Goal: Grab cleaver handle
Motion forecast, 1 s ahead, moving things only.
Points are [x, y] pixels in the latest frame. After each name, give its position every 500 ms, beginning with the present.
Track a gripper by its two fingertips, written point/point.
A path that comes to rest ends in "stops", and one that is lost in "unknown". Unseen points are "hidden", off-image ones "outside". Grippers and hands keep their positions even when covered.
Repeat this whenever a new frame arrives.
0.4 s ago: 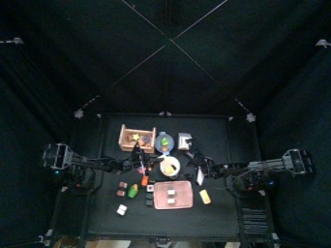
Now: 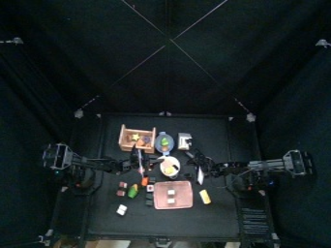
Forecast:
right gripper: [183, 166]/[185, 153] [174, 167]/[178, 165] [173, 168]/[176, 168]

